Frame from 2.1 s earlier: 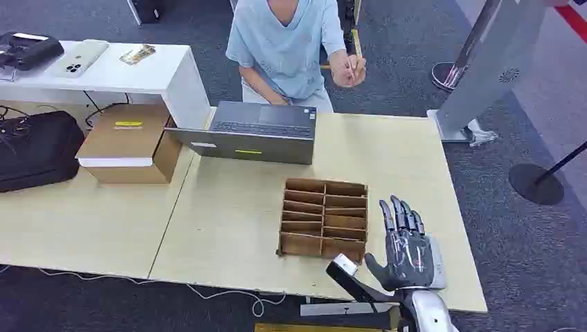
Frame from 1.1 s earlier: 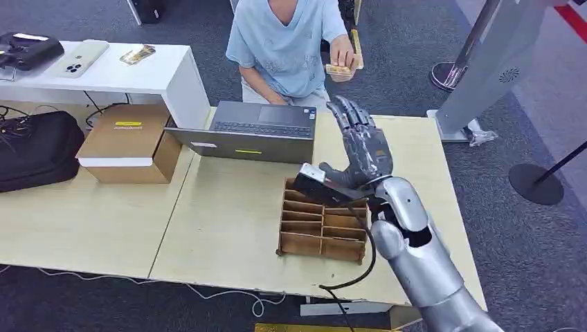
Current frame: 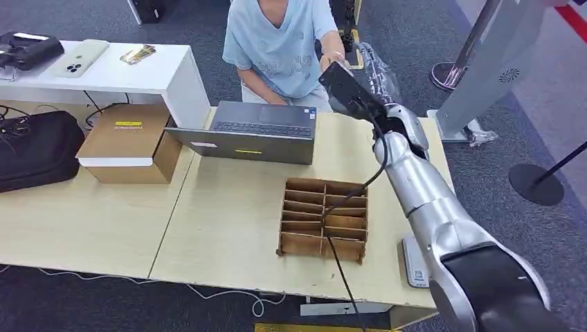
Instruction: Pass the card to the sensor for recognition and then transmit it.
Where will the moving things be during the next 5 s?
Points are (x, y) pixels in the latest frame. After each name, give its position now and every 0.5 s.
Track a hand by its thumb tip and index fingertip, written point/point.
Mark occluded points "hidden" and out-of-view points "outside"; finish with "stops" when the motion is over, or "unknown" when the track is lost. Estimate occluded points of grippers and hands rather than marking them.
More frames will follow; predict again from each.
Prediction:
gold card: (337, 64) (343, 70) (364, 83) (389, 99) (429, 131) (493, 187) (480, 224) (450, 240) (433, 246) (427, 238) (427, 238)
right robot hand: (332, 99)/(359, 46) (340, 84)/(351, 64) (363, 92)/(373, 79) (391, 105)/(402, 94) (434, 136)/(447, 123) (502, 191)/(513, 175) (489, 227)/(495, 207) (457, 242)/(460, 223) (439, 247)/(442, 228) (433, 241)/(439, 225) (433, 241)/(439, 225)
human hand on the right: (324, 66)/(333, 67) (322, 70)/(335, 70) (334, 87)/(346, 87) (349, 106)/(358, 108) (357, 120)/(365, 122) (354, 124)/(361, 126) (353, 125)/(360, 127) stops

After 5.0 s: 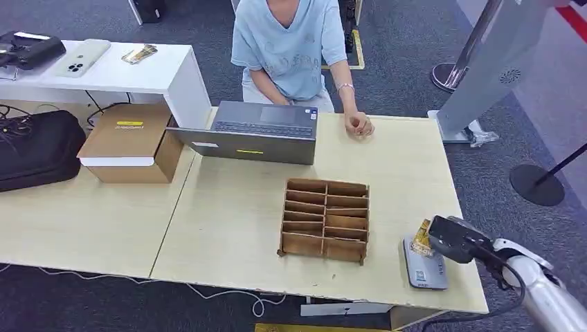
gold card: (427, 238) (426, 239) (425, 239) (427, 242) (429, 245) (434, 248) (443, 233) (438, 183) (417, 121) (362, 72) (310, 58)
right robot hand: (433, 241)/(439, 225) (432, 242)/(438, 225) (431, 242)/(438, 226) (433, 245)/(438, 227) (435, 248)/(440, 230) (439, 251)/(443, 232) (450, 236)/(454, 217) (444, 188)/(450, 168) (421, 126)/(428, 106) (366, 77)/(371, 59) (315, 65)/(311, 45)
human hand on the right: (354, 124)/(360, 131) (354, 124)/(359, 131) (353, 124)/(359, 131) (353, 124)/(359, 131) (353, 124)/(359, 132) (354, 123)/(360, 131) (329, 107)/(333, 113) (312, 98)/(317, 104) stops

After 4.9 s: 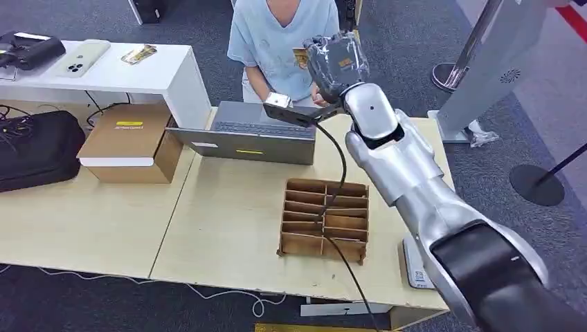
gold card: (307, 58) (321, 60) (335, 62) (347, 67) (351, 73) (352, 77) (352, 80) (353, 81) (337, 71) (300, 74) (333, 101)
right robot hand: (313, 64)/(308, 45) (325, 67)/(324, 46) (337, 71)/(340, 48) (347, 74)/(353, 50) (350, 77)/(362, 46) (355, 76)/(378, 33) (366, 70)/(400, 17) (416, 134)/(436, 84) (402, 209)/(441, 154) (398, 224)/(446, 172) (397, 232)/(440, 180)
human hand on the right: (313, 96)/(317, 103) (317, 96)/(322, 103) (322, 96)/(327, 103) (336, 79)/(342, 93) (343, 81)/(346, 98) (345, 82)/(350, 98) (346, 83)/(353, 99) (346, 84)/(354, 97) (329, 72)/(338, 81) (295, 72)/(294, 77) (328, 95)/(336, 103)

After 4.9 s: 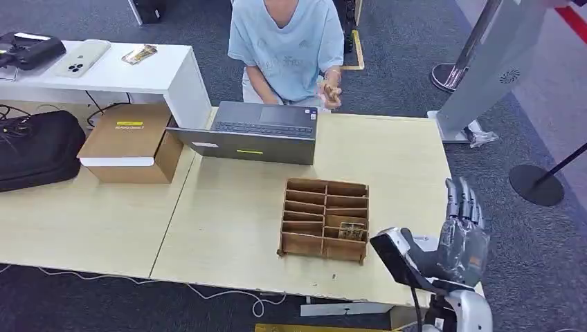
gold card: (329, 93) (344, 127) (343, 131) stops
right robot hand: (404, 230)/(449, 180) (378, 235)/(414, 182) (378, 232)/(408, 187) (365, 236)/(387, 194) (355, 238)/(371, 200) (354, 238)/(368, 209) (355, 238)/(368, 208) (351, 234)/(368, 208) stops
human hand on the right: (325, 86)/(332, 94) (338, 123)/(347, 132) (334, 130)/(342, 137) stops

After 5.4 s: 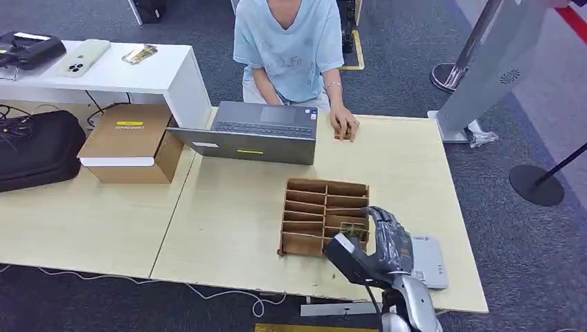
right robot hand: (348, 235)/(362, 210) (349, 236)/(357, 207) (347, 238)/(354, 211) (345, 234)/(351, 216) (344, 231)/(348, 220) stops

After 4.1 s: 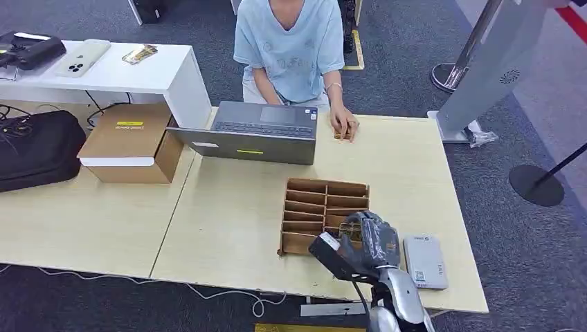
gold card: (352, 231) (353, 232) (353, 232) (353, 233) (352, 227) (352, 222) (346, 218) (342, 209) (330, 174) (304, 108) hidden
right robot hand: (345, 236)/(347, 221) (345, 233)/(348, 221) (345, 231)/(349, 221) (346, 228)/(349, 221) (346, 223)/(350, 215) (346, 217)/(351, 210) (344, 212)/(348, 205) (341, 203)/(345, 196) (323, 171)/(327, 163) (295, 107)/(297, 97) (268, 73)/(268, 61)

